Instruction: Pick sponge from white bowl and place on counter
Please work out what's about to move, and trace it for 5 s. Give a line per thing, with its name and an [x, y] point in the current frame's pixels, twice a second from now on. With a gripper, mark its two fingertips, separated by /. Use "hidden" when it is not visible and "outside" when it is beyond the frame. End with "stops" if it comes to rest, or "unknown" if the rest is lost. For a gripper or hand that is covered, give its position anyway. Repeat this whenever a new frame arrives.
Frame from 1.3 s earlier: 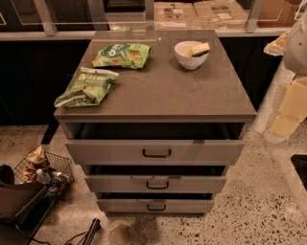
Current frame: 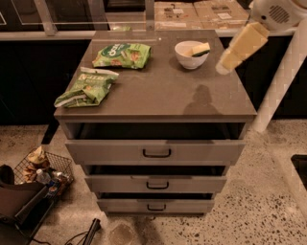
white bowl: [191, 55] [191, 55] [191, 55] [191, 55] [191, 55] [191, 55] [191, 55] [191, 55] [191, 55] [194, 52] [194, 49]
robot gripper with yellow fingers: [222, 72]/[219, 66] [210, 61]/[207, 55] [205, 57]/[202, 52] [191, 49]/[189, 45] [179, 40]/[177, 35] [179, 40]/[177, 35] [179, 44]/[177, 39] [181, 50]/[180, 45] [183, 55]/[182, 50] [189, 54]/[187, 49] [191, 54]/[189, 48]

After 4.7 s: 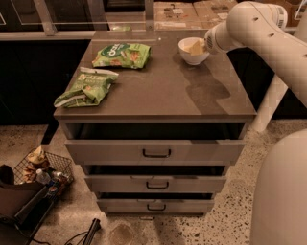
yellow and green sponge: [196, 48] [194, 48] [192, 48] [189, 40] [191, 28] [199, 22] [212, 28] [225, 33] [219, 51] [200, 72] [182, 89]
robot gripper with yellow fingers: [191, 54]/[189, 48] [191, 54]/[189, 48] [190, 55]/[189, 48] [188, 47]/[186, 40] [193, 34]/[190, 28] [203, 27]/[200, 20] [217, 33]/[213, 25] [231, 39]/[227, 29] [227, 58]/[224, 46] [208, 80]/[206, 67] [189, 97]/[189, 84]

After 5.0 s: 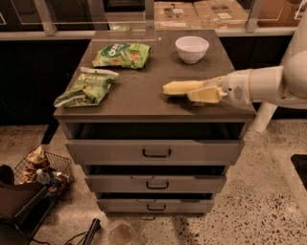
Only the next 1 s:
robot gripper with yellow fingers: [189, 97]/[189, 84] [185, 100]/[187, 86] [182, 102]/[186, 88]

